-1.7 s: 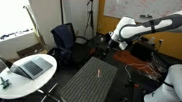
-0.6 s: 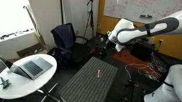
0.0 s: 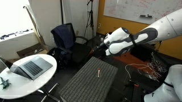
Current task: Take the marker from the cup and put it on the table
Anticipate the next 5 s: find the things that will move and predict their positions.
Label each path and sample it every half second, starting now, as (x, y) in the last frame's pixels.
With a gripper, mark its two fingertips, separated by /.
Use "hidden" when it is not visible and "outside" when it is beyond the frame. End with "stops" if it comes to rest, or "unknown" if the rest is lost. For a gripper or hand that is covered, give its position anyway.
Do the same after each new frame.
gripper: (99, 50)/(93, 51) (97, 52)/(91, 52) (98, 51)/(92, 51) (100, 49)/(94, 47) (99, 52)/(93, 48) (101, 58)/(95, 54) (103, 61)/(98, 57) (102, 62)/(95, 60) (101, 64)/(95, 61) (101, 66)/(95, 63) (102, 68)/(97, 65)

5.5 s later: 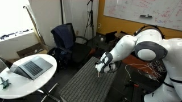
gripper: (102, 68)/(96, 65) (101, 69)/(96, 67) (103, 68)/(98, 67) (102, 68)/(97, 67) (101, 68)/(97, 67) (101, 69)/(97, 68) (102, 70)/(98, 69) stops

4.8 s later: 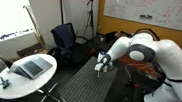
red and white marker: (99, 73) (98, 72) (98, 72) (99, 69) (100, 66) (101, 62) (103, 59) (103, 59) (104, 60) (104, 62) (105, 63)
gripper: (100, 71)/(97, 70) (99, 70)/(98, 70) (99, 70)/(97, 70) (100, 68)/(99, 67) (101, 64)/(100, 64) (103, 60)/(102, 59) (105, 58)/(104, 57) (105, 57)/(104, 57) (105, 59)/(104, 58) (105, 60)/(103, 58) (106, 61)/(102, 56)

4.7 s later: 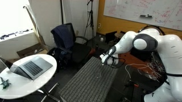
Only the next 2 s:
gripper: (105, 60)/(103, 57) (106, 61)/(102, 56) (103, 61)/(99, 56) (103, 59)/(99, 54) (103, 58)/(99, 53)

